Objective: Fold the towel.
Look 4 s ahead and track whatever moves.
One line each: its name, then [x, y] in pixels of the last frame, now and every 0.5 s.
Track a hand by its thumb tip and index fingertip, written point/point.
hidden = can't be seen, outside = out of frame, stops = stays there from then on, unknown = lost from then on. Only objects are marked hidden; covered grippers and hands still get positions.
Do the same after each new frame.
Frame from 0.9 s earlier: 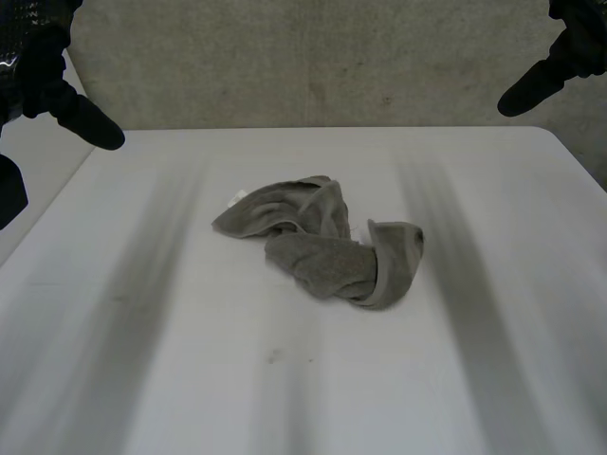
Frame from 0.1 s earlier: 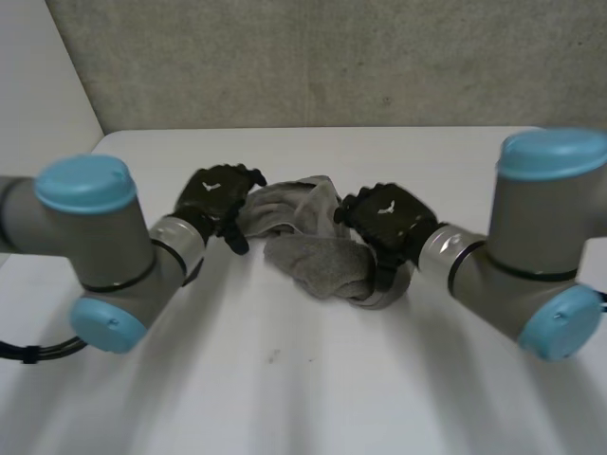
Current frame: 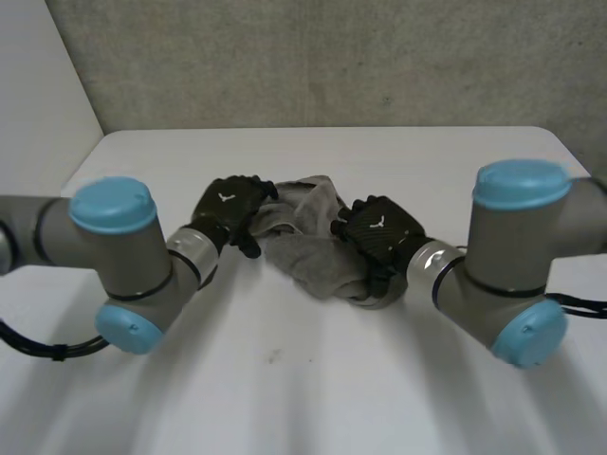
gray towel: [324, 242] [332, 230] [337, 194] [289, 210] [269, 229] [256, 249] [251, 250] [263, 206] [270, 180]
left robot hand: [254, 253]/[275, 196] [271, 246]/[287, 207] [265, 217]/[281, 184] [206, 182]/[220, 144] [184, 175]/[200, 136] [171, 176]/[191, 136] [156, 166]/[177, 127] [130, 125]/[144, 91] [115, 100]/[124, 69]
right robot hand: [377, 293]/[336, 232] [382, 256]/[354, 219] [385, 182]/[353, 139] [378, 199]/[361, 159] [361, 232]/[344, 187] [342, 268]/[321, 218] [338, 269]/[318, 217] [394, 171]/[378, 133] [428, 113]/[414, 83]

